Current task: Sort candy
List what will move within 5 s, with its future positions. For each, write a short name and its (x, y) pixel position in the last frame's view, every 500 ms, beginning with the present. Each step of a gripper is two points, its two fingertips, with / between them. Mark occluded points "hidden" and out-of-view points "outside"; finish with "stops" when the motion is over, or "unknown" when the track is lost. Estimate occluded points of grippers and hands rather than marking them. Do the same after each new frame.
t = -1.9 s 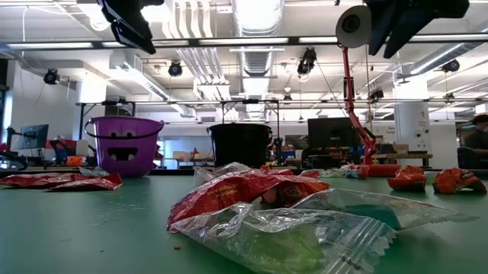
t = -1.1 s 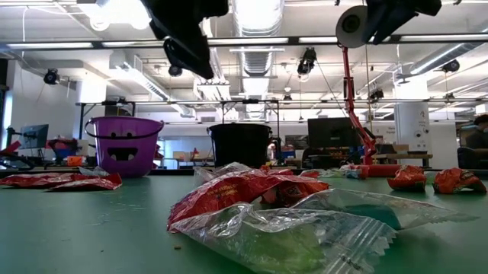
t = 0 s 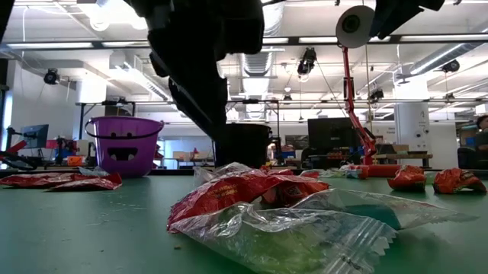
red candy packet: (236, 198) (236, 198) (236, 198) (233, 203) (220, 178) (204, 145) (223, 57) (244, 36) (263, 4) hidden hidden
robot's left gripper: (219, 141)/(217, 125) (216, 139)/(208, 120) (229, 158)/(221, 140) (223, 215)/(214, 203) (226, 219)/(225, 218) (195, 133)/(195, 133) (217, 56)/(217, 56) (238, 37)/(238, 37) outside outside outside
robot's right gripper: (371, 37)/(377, 39) (371, 38)/(379, 41) (371, 37)/(380, 41) (371, 37)/(380, 41) (371, 37)/(380, 41) (373, 37)/(382, 41) (375, 36)/(383, 41) (337, 2)/(341, 12) outside outside outside

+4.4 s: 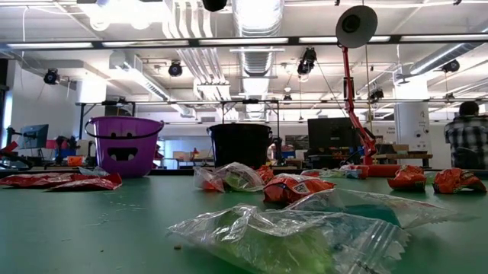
robot's left gripper: outside outside outside outside outside outside (243, 27)/(247, 24) (233, 37)/(237, 35) (232, 38)/(236, 36) (206, 34)/(210, 32) (190, 46)/(195, 41)
robot's right gripper: outside outside outside outside outside outside outside outside outside outside outside/(403, 1)

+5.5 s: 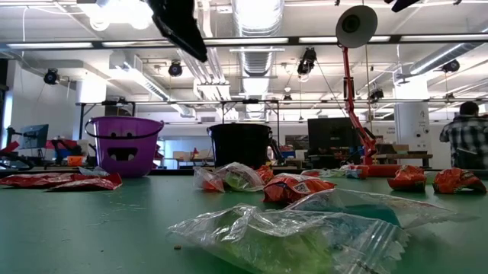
green candy in clear wrapper: (239, 177) (239, 177) (239, 177) (239, 177) (239, 178) (240, 175) (242, 144) (244, 97) (237, 99) (236, 104) hidden
robot's left gripper: (206, 62)/(205, 57) (220, 108)/(212, 106) (246, 125)/(234, 122) (239, 160)/(226, 159) (245, 163)/(234, 164) (238, 182)/(232, 182) (228, 161)/(228, 161) (240, 96)/(240, 96) (234, 96)/(234, 96) (233, 97)/(234, 96) (229, 99)/(230, 97)
robot's right gripper: outside/(392, 8) (387, 0)/(392, 8) (387, 0)/(393, 8) (387, 0)/(393, 8) (387, 0)/(393, 8) outside/(392, 8) outside/(392, 8) outside/(392, 8) outside/(394, 8) outside/(392, 8) (372, 19)/(379, 24)

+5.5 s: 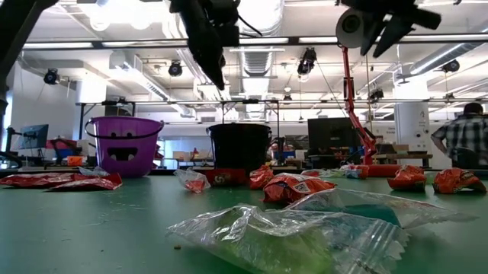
small orange wrapped candy: (361, 172) (361, 172) (361, 172) (361, 172) (363, 172) (362, 155) (342, 103) (323, 65) (313, 57) (297, 36) (279, 8)
robot's left gripper: (222, 88)/(221, 86) (204, 64)/(201, 61) (188, 43)/(185, 39) (179, 44)/(175, 39) (175, 52)/(170, 47) (177, 52)/(173, 47) (179, 51)/(176, 46) (188, 43)/(187, 35) (197, 48)/(197, 38) (226, 32)/(226, 8) (256, 10)/outside
robot's right gripper: (360, 58)/(370, 60) (347, 101)/(356, 101) (346, 125)/(355, 124) (353, 154)/(362, 152) (359, 177)/(369, 175) (358, 167)/(359, 167) (336, 96)/(337, 97) (322, 65)/(322, 65) (318, 58)/(318, 59) (285, 6)/(285, 7) outside

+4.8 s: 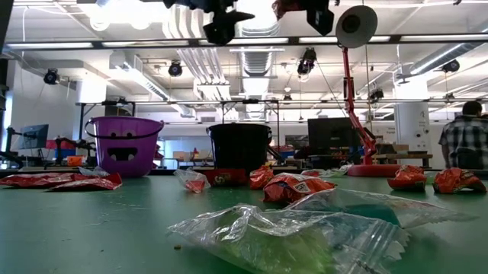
small orange wrapped candy: (281, 8) (276, 8) (272, 8) (268, 13) (249, 41) (225, 75) (190, 99) (159, 103) (144, 104) (137, 104) hidden
robot's left gripper: (253, 14)/outside (268, 13)/outside (271, 17)/outside (271, 9)/(271, 6) (262, 15)/(262, 12) (226, 70)/(226, 69) (192, 93)/(192, 92) (164, 96)/(164, 96) (143, 97)/(144, 97) (142, 97)/(143, 97) (145, 81)/(147, 77)
robot's right gripper: (283, 3)/(283, 4) (272, 4)/(272, 5) (272, 5)/(272, 6) (272, 5)/(272, 6) outside/(276, 10) (299, 14)/(302, 24) stops

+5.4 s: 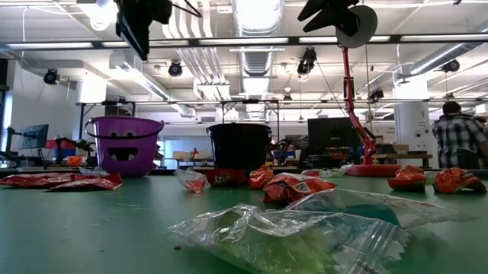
robot's left gripper: (144, 59)/(146, 54) (96, 72)/(98, 61) (60, 88)/(66, 80) outside outside outside outside outside outside outside (108, 85)/(108, 85)
robot's right gripper: (300, 20)/(303, 29) (306, 25)/(309, 34) (309, 28)/(312, 37) (313, 31)/(317, 40) (314, 32)/(317, 40) (325, 39)/(329, 47) (327, 32)/(330, 42) (331, 32)/(333, 43) (335, 34)/(337, 44) stops

